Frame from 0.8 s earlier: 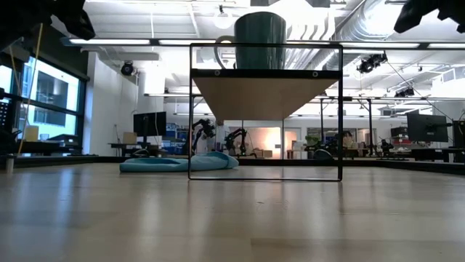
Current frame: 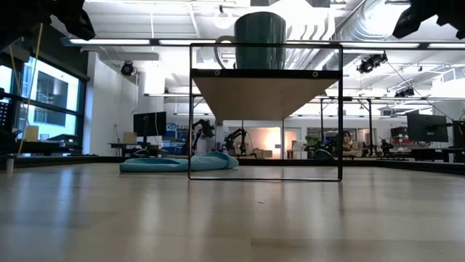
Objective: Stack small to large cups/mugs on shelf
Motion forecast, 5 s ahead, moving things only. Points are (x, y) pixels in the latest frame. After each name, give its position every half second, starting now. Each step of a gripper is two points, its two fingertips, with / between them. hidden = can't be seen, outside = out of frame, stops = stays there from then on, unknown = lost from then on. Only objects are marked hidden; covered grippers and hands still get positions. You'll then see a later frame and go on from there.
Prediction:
robot's left gripper: outside outside outside outside (102, 19)/outside (109, 29)/(91, 14) (114, 41)/(99, 31) (113, 51)/(97, 43) (114, 64)/(98, 58) (112, 45)/(96, 44) (101, 37)/(79, 35)
robot's right gripper: outside outside outside/(384, 0) (390, 19)/(379, 28) (375, 55)/(368, 62) stops

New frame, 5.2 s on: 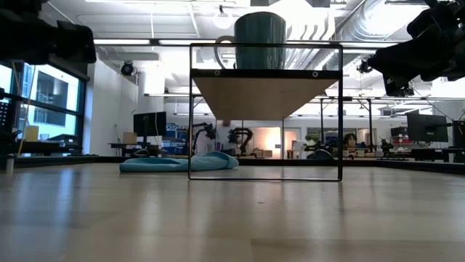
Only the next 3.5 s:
robot's left gripper: (90, 39)/(63, 36) (99, 41)/(75, 36) (100, 39)/(76, 34) (105, 44)/(84, 40) stops

